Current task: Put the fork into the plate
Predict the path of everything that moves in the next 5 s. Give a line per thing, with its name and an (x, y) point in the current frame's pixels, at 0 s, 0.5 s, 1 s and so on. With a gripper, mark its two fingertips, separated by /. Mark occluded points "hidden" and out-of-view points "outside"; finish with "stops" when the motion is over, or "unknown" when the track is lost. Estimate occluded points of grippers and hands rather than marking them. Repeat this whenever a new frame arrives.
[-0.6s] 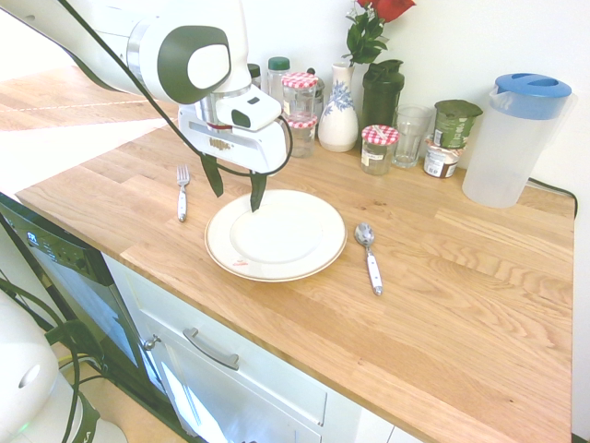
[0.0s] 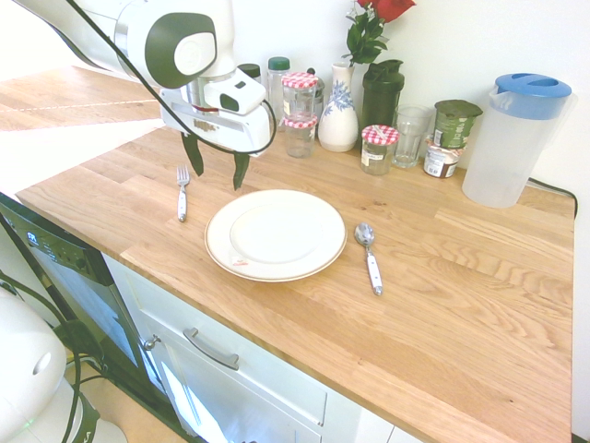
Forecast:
fork with white handle: (183, 192) (183, 192) (183, 192) (183, 192) (185, 193) (187, 195) (194, 188) (231, 167) (253, 172) (263, 192) (272, 213)
gripper: (236, 184)/(201, 171) (194, 184)/(154, 175) (182, 199)/(141, 196) (196, 204)/(156, 203) (195, 207)/(170, 206) (190, 207)/(176, 206) (187, 205)/(183, 205) (224, 169)/(220, 169) (261, 197)/(256, 196) (271, 219)/(266, 218) (269, 228)/(264, 227)

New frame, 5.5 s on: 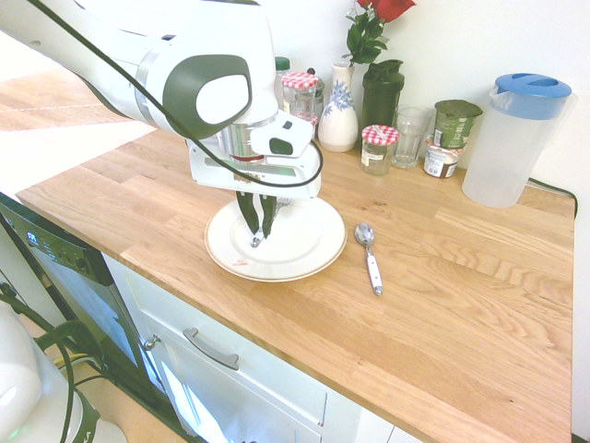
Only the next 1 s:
fork with white handle: (270, 219) (268, 225) (269, 232)
gripper: (265, 231)/(260, 230) (263, 237)/(258, 236) (277, 240)/(254, 236)

